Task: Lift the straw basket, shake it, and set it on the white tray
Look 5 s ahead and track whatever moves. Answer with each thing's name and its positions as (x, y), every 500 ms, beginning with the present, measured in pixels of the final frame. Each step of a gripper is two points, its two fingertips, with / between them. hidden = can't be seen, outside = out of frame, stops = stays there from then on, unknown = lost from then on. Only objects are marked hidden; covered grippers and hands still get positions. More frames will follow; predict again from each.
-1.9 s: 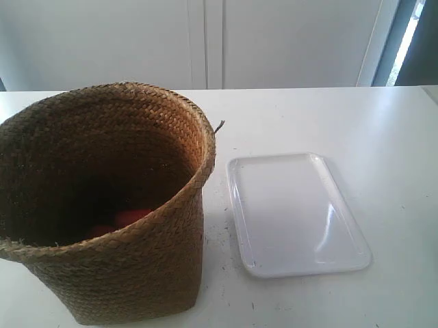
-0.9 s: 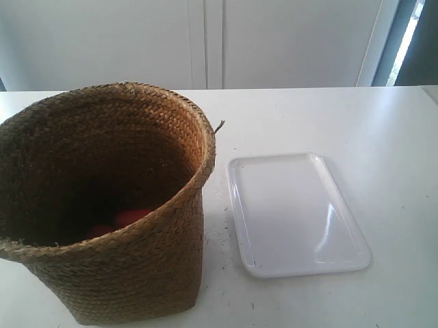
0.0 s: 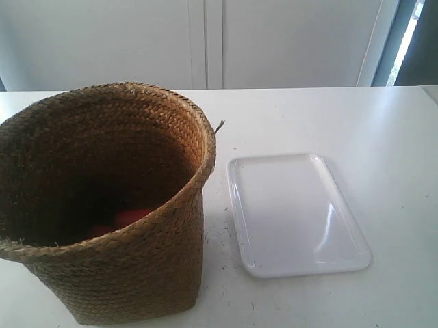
robot's right gripper: outside outside outside outside outside outside (389, 54)/(389, 54) (278, 86)/(278, 86) (231, 121)/(275, 119) (197, 123)/(251, 129) (188, 132)/(237, 132)

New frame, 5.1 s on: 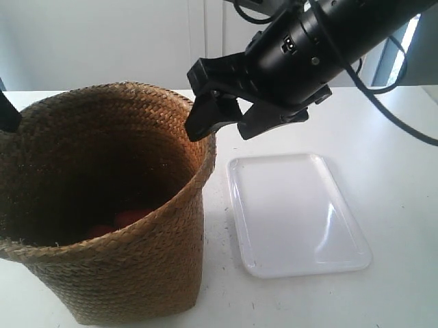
woven straw basket: (105, 201) (105, 201) (105, 201) (104, 202) (109, 175) (115, 148) (120, 122) (130, 145) (142, 148) (152, 146) (159, 148)
pile of red cylinders: (123, 227) (123, 227) (123, 227) (123, 227) (133, 209) (143, 192) (153, 174) (163, 177) (171, 175) (181, 178) (193, 187)
robot's left gripper: outside outside/(12, 76) outside/(26, 97) outside/(38, 126) outside/(32, 126) (22, 125)/(35, 121) (4, 59)/(18, 55) outside/(7, 42) (10, 49)/(23, 48) (10, 52)/(24, 51) (12, 45)/(26, 43)
robot's right gripper: (191, 132)/(239, 132) (175, 133)/(224, 134) (183, 150)/(229, 147) (181, 151)/(225, 149) (168, 164)/(208, 164) (187, 161)/(194, 161) (204, 94)/(211, 93) (214, 129)/(222, 127) (258, 136)/(266, 135) (268, 126)/(276, 125) (273, 109)/(282, 108)

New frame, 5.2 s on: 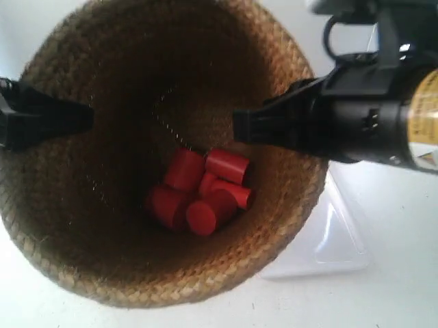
woven straw basket: (162, 149) (164, 148) (161, 148) (157, 164) (153, 160) (147, 155) (142, 151) (139, 161) (147, 149) (146, 133) (138, 143)
pile of red cylinders: (198, 191) (189, 189) (189, 187) (181, 203) (182, 201) (178, 199) (174, 197) (169, 202) (181, 180) (183, 169) (174, 181)
robot's left gripper: (40, 50)/(53, 49) (33, 25)/(48, 24) (41, 37)/(56, 38) (29, 29)/(44, 29) (30, 24)/(44, 23) (44, 47)/(57, 46) (6, 9)/(20, 6) (12, 6)/(27, 5) (45, 42)/(60, 42) outside outside
robot's right gripper: (265, 115)/(274, 114) (269, 107)/(278, 105) (262, 121)/(270, 119) (243, 118)/(252, 116) (256, 111)/(265, 109) (254, 130)/(263, 128) (243, 99)/(253, 97) (246, 93)/(255, 91) (241, 127)/(250, 125) (230, 77)/(240, 75) (229, 80)/(238, 78)

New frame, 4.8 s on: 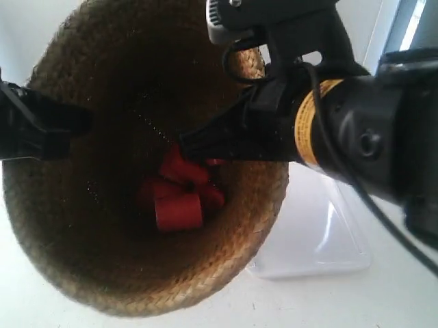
woven straw basket: (146, 152) (129, 133) (131, 150) (140, 145) (139, 160) (134, 165) (147, 161) (163, 142) (229, 118) (293, 128) (313, 145)
pile of red cylinders: (180, 189) (166, 171) (175, 199) (182, 192) (173, 206) (168, 214) (179, 203) (189, 200) (220, 198) hidden (299, 194)
robot's left gripper: (45, 26)/(60, 25) outside (27, 13)/(42, 11) (55, 47)/(70, 47) (12, 2)/outside (46, 18)/(61, 17) (50, 60)/(64, 60) (41, 33)/(56, 30) (114, 28)/(128, 24) (198, 47)/(211, 42) (220, 66)/(232, 61)
robot's right gripper: (238, 102)/(247, 99) (210, 92)/(219, 89) (239, 94)/(247, 92) (236, 123)/(245, 121) (220, 105)/(230, 103) (228, 94)/(237, 91) (219, 137)/(228, 135) (259, 111)/(267, 108) (320, 92)/(327, 90) (391, 97)/(399, 95) (390, 119)/(397, 117)

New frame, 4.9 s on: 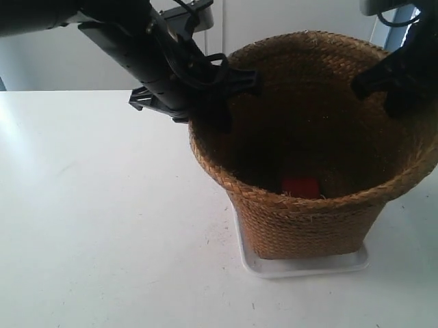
woven straw basket: (313, 142) (310, 154) stops
pile of red cylinders: (300, 193) (294, 200) hidden hidden hidden hidden hidden hidden hidden hidden hidden
robot's left gripper: (219, 60)/(232, 55) (219, 72)/(232, 67) (208, 70)/(247, 55) (188, 41)/(236, 26) (161, 23)/(213, 16) (156, 12)/(159, 12) outside outside outside outside outside
robot's right gripper: (397, 112)/(404, 110) (383, 125)/(390, 123) (360, 127)/(405, 111) (364, 81)/(417, 63) (406, 47)/outside outside stops

